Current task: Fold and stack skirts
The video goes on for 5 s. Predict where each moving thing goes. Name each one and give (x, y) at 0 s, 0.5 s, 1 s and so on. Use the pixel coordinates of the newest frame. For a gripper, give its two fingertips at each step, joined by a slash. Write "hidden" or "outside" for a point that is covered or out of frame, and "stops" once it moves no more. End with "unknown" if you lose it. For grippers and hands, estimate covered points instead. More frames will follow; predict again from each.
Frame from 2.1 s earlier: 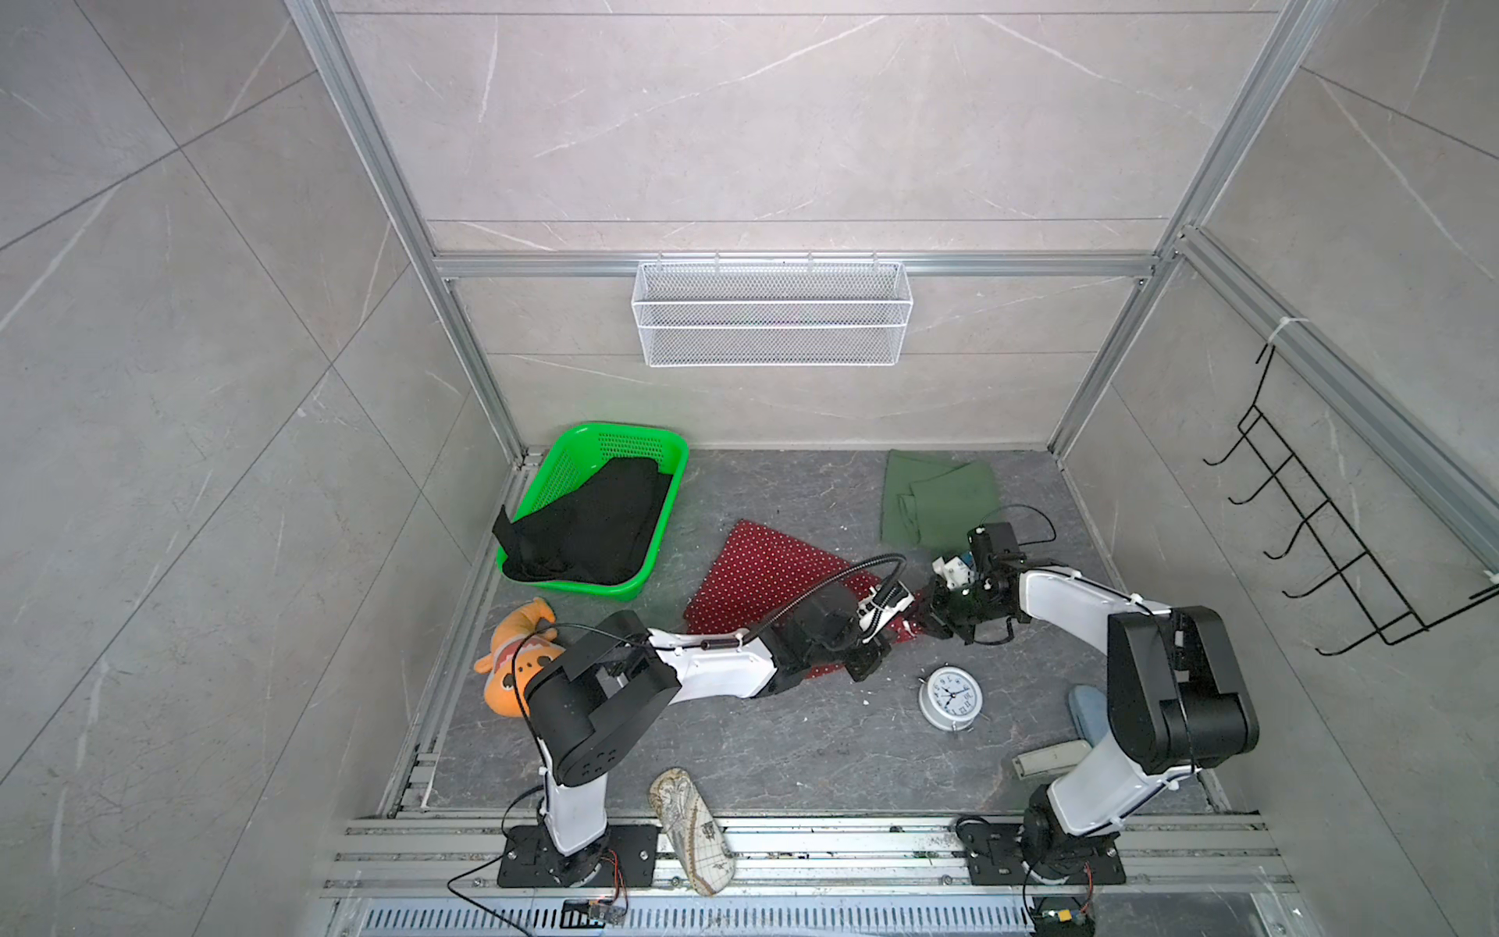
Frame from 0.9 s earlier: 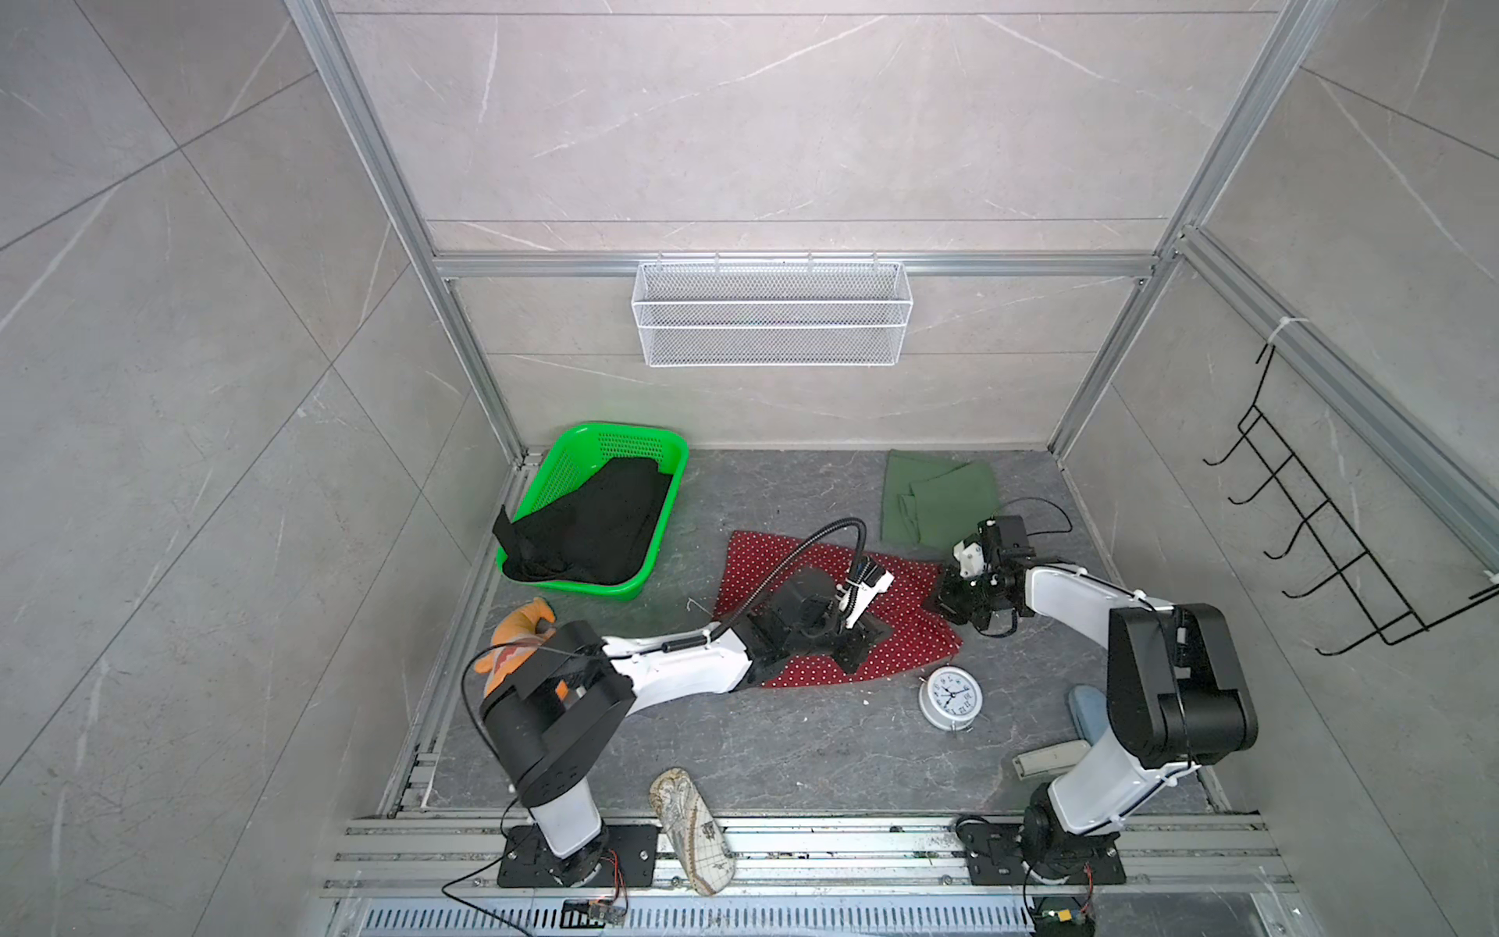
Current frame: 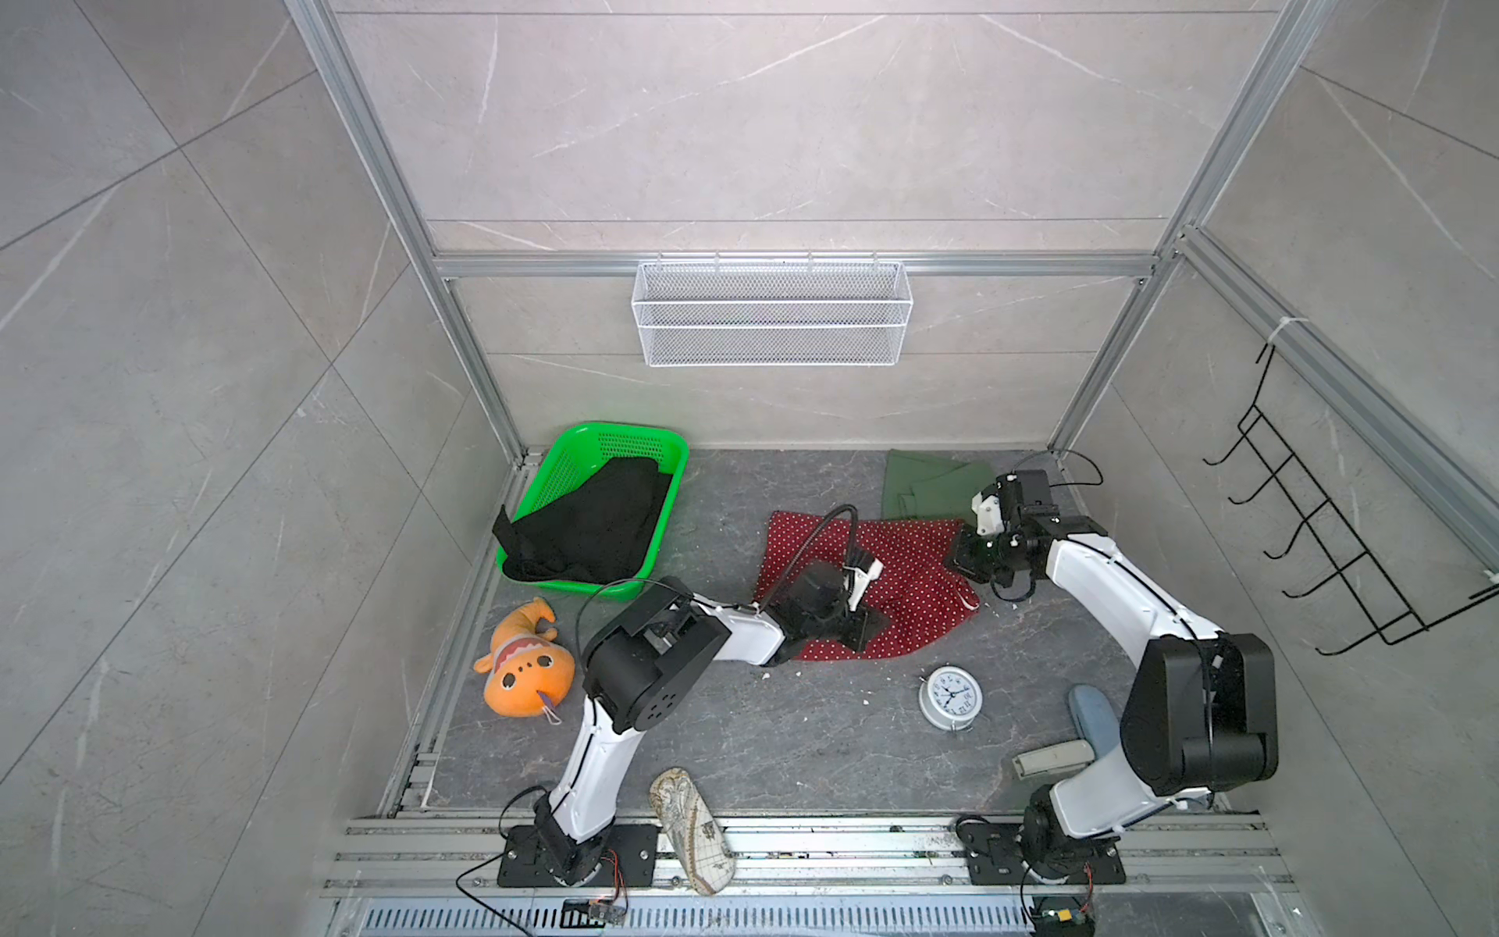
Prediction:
robot's left gripper: (887, 621)/(887, 621) (824, 581)/(824, 581) (806, 602)/(806, 602) (808, 603)/(808, 603) (807, 606)/(807, 606) (789, 597)/(798, 601) (767, 578)/(779, 582) (810, 556)/(820, 560) (843, 591)/(848, 594) (814, 558)/(817, 559) (800, 554)/(803, 554)
robot's right gripper: (945, 562)/(948, 564) (958, 560)/(962, 561) (929, 553)/(933, 554) (849, 550)/(853, 551) (818, 571)/(821, 572) (805, 578)/(823, 583) (814, 591)/(841, 599) (834, 626)/(853, 631) (839, 639)/(859, 643) stops

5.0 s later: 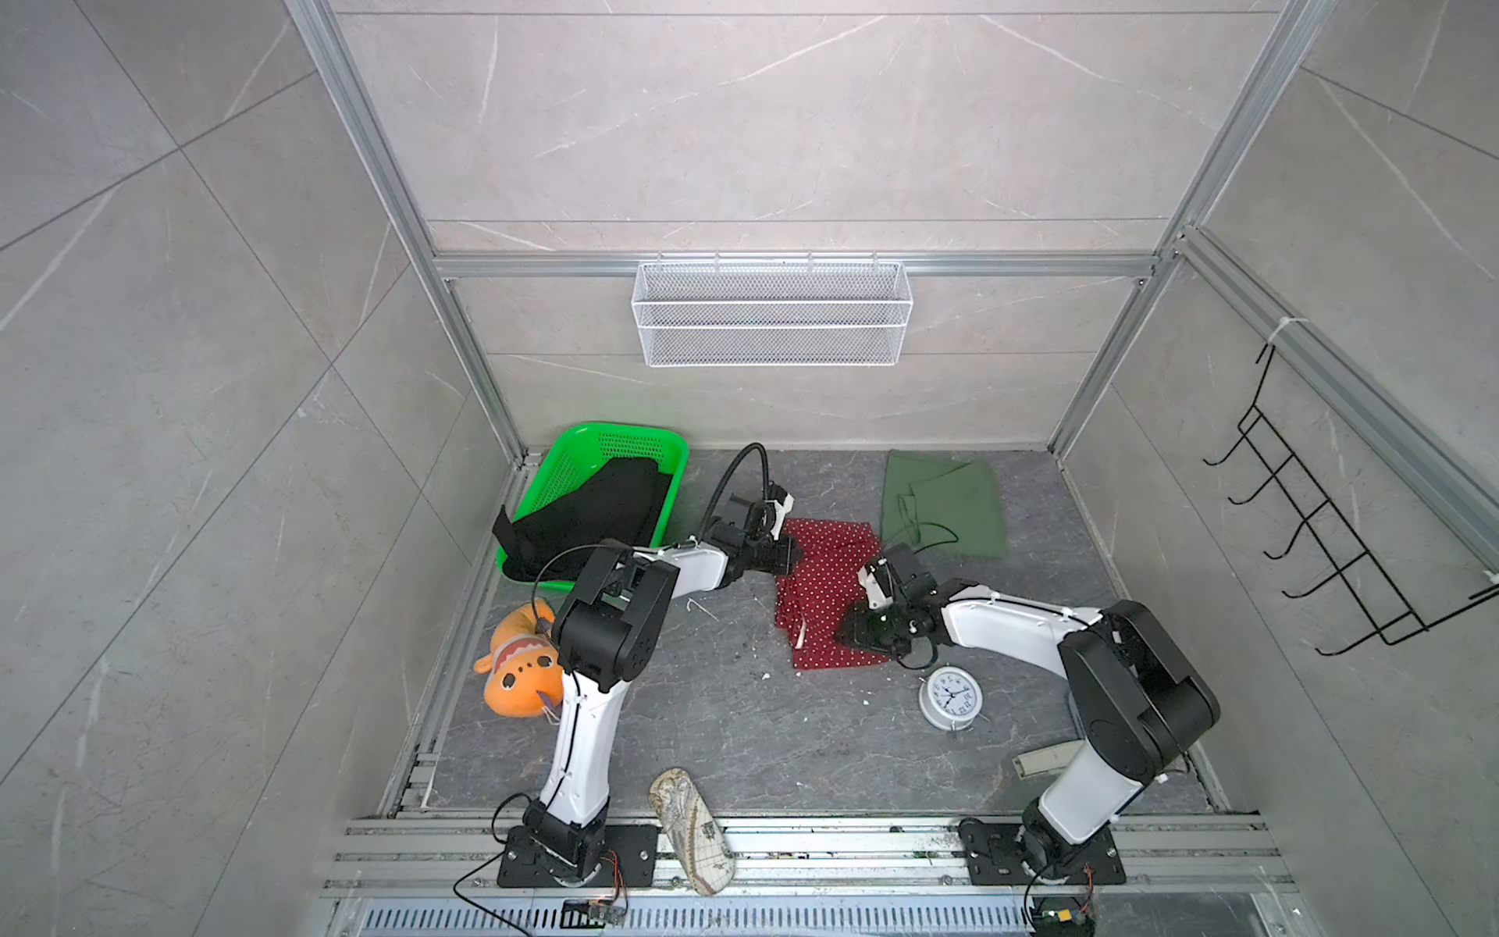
red polka-dot skirt: (841, 595) (841, 595) (841, 595) (841, 593) (838, 589) (827, 586) (822, 586) (850, 553) (890, 519) (921, 496) (936, 495)
robot's left gripper: (800, 554)/(803, 554) (783, 531)/(813, 535) (782, 580)/(822, 585) (780, 586)/(815, 589) (779, 581)/(812, 582) (780, 580)/(812, 581) (781, 579)/(814, 580) (752, 563)/(789, 561) (747, 578)/(784, 576) stops
robot's right gripper: (835, 637)/(859, 642) (881, 564)/(907, 579) (891, 566)/(927, 593) (889, 580)/(915, 601) (867, 579)/(889, 595) (837, 576)/(854, 587) (840, 583)/(842, 585) (869, 540)/(873, 541) (903, 481)/(907, 481) (929, 460)/(933, 461) (949, 470)/(952, 472)

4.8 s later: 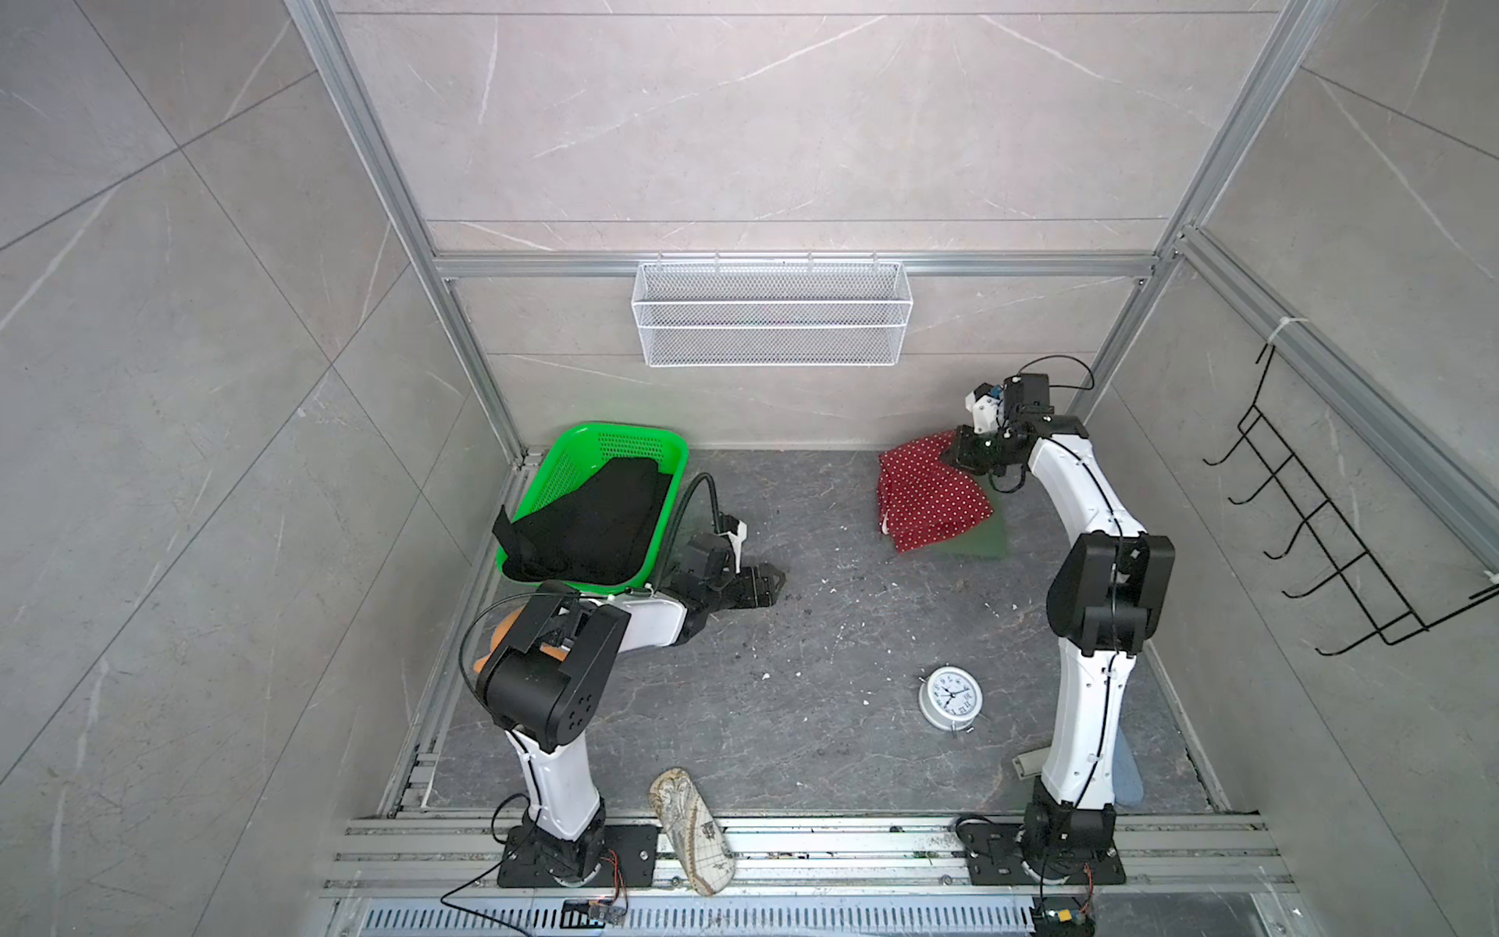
robot's right gripper: (941, 457)/(945, 458) (964, 483)/(969, 486) (956, 479)/(991, 501) (957, 459)/(993, 481) (938, 447)/(975, 466) (932, 470)/(967, 490) (940, 473)/(979, 490) (932, 518)/(970, 537) (947, 475)/(986, 493) (930, 468)/(966, 486) (894, 522)/(929, 541)

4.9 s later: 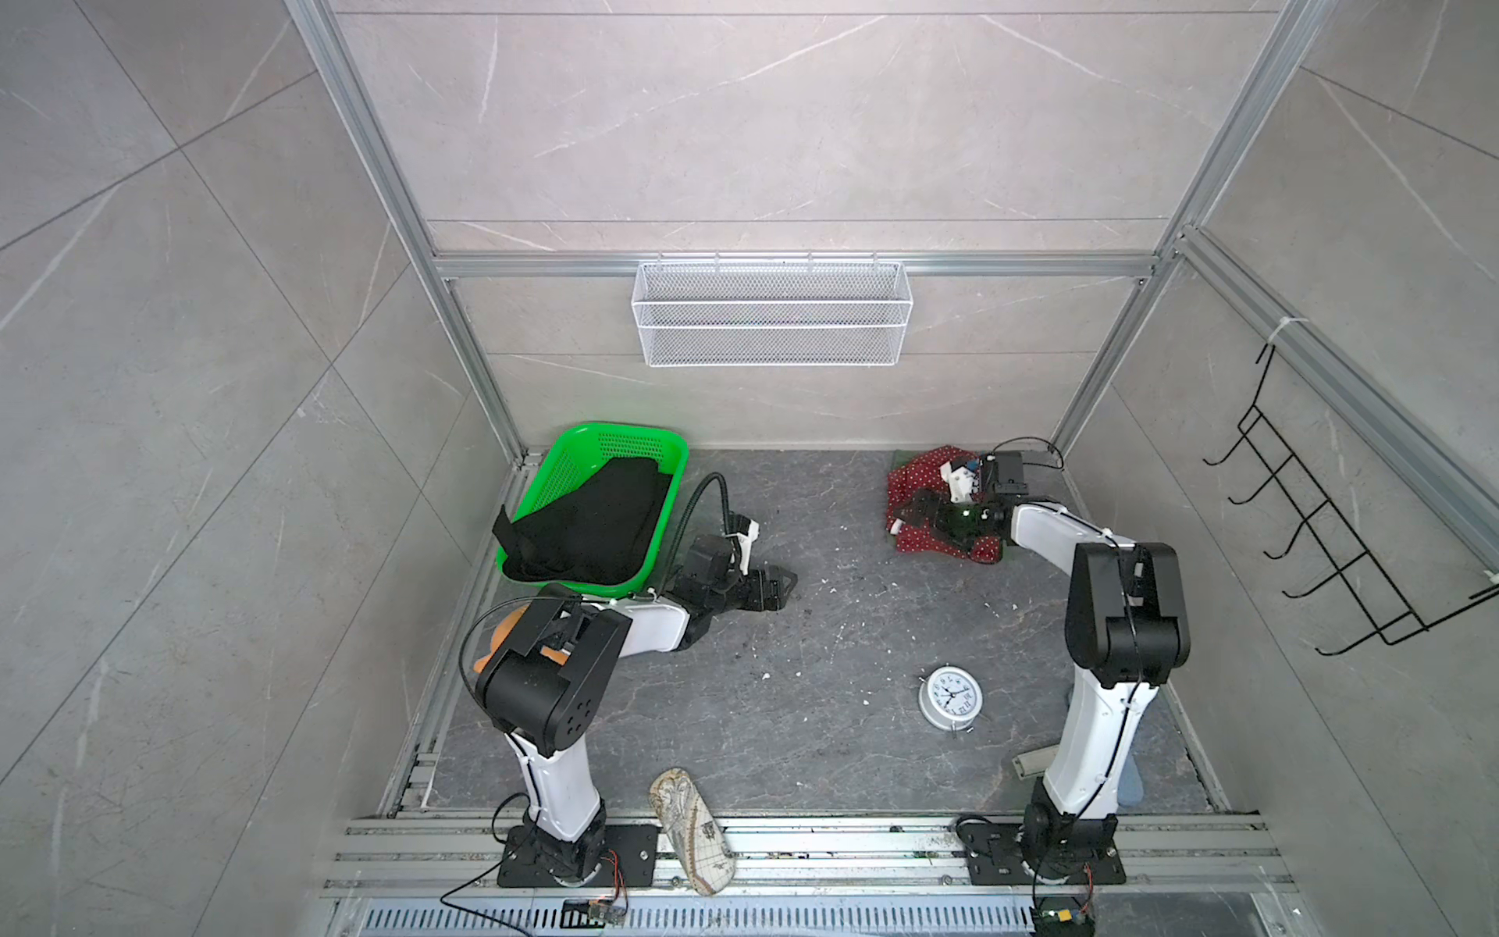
robot's left gripper: (758, 578)/(796, 580) (756, 578)/(795, 581) (753, 579)/(793, 583) (742, 566)/(788, 572) (676, 522)/(732, 524) (548, 531)/(606, 513) (568, 528)/(620, 518) (587, 539)/(633, 530) (616, 530)/(617, 530) (608, 502)/(608, 502) (607, 461)/(607, 461)
robot's right gripper: (895, 512)/(929, 531) (903, 512)/(940, 530) (957, 517)/(996, 542) (962, 539)/(1001, 567) (958, 525)/(1013, 544) (980, 530)/(1039, 553) (921, 541)/(979, 551) (904, 542)/(962, 550) (903, 543)/(960, 550) stops

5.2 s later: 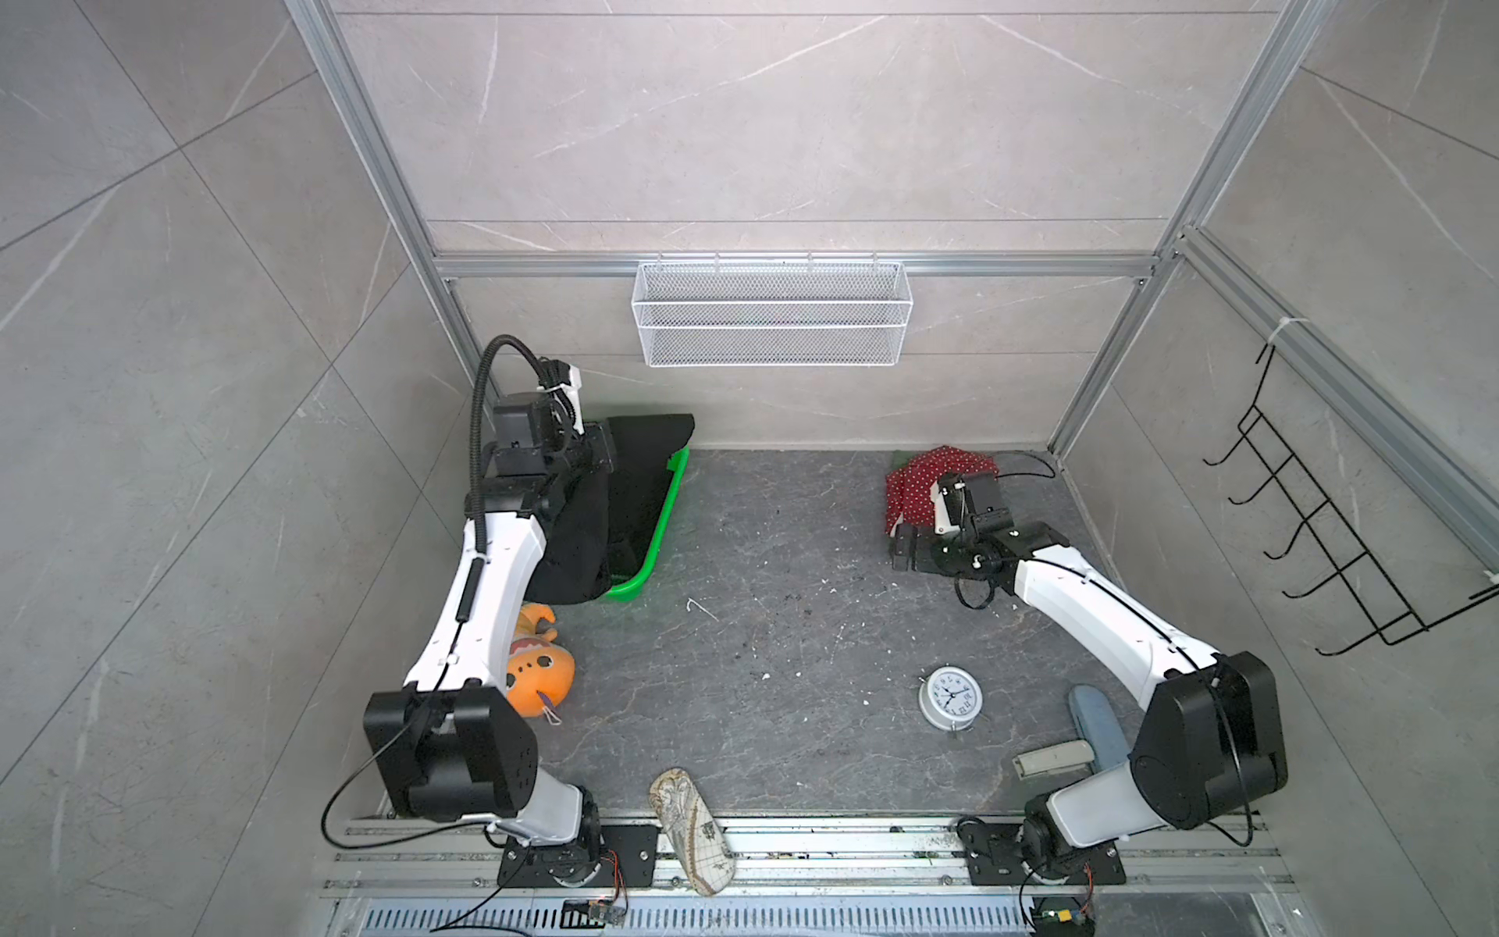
black skirt: (593, 501) (661, 526) (754, 583) (756, 591) (759, 600) (759, 600) (759, 600) (759, 600) (759, 600) (780, 579) (840, 567)
robot's left gripper: (608, 429)/(608, 429) (680, 404)/(680, 404) (819, 512)/(819, 512) (804, 546)/(805, 546) (787, 550)/(788, 550) (783, 552)/(783, 552) (774, 552)/(774, 552) (774, 552)/(774, 552) (776, 552)/(776, 552) (787, 535)/(796, 540) (789, 546)/(813, 562)
robot's right gripper: (892, 549)/(947, 556) (887, 545)/(941, 553) (892, 540)/(947, 548) (876, 566)/(923, 571) (836, 594)/(872, 595) (821, 602)/(858, 597) (845, 603)/(880, 570) (835, 617)/(857, 590) (842, 581)/(844, 579) (878, 491)/(880, 489) (918, 465)/(921, 463)

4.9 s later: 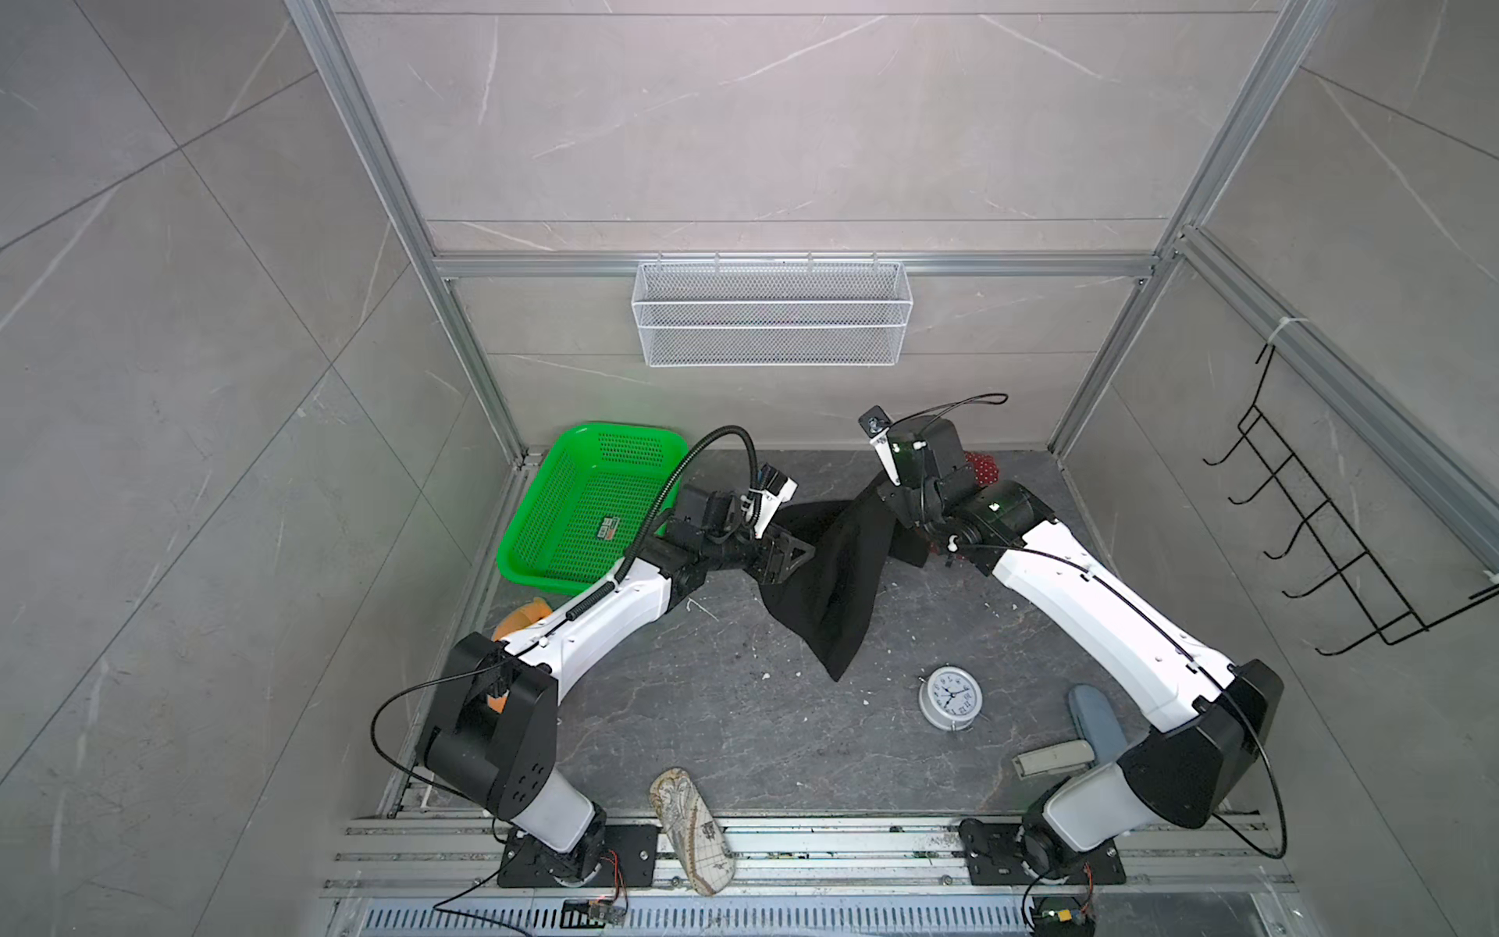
black skirt: (841, 567) (836, 567) (842, 570) (848, 572) (850, 574) (850, 574) (849, 573) (835, 586) (820, 616) stops
robot's left gripper: (790, 538)/(811, 552) (787, 603)/(814, 625) (791, 593)/(822, 614) (812, 579)/(841, 597) (832, 589)/(859, 613) (841, 586)/(865, 608) (835, 591)/(835, 591) (785, 562)/(785, 562) (786, 599)/(786, 599) (763, 579)/(779, 591) (745, 539)/(769, 566)
robot's right gripper: (914, 464)/(917, 462) (928, 465)/(930, 463) (935, 465)/(938, 463) (946, 472)/(949, 469) (949, 471)/(952, 469) (950, 473)/(953, 471) (962, 476)/(965, 475) (965, 505)/(968, 503) (940, 544)/(942, 543) stops

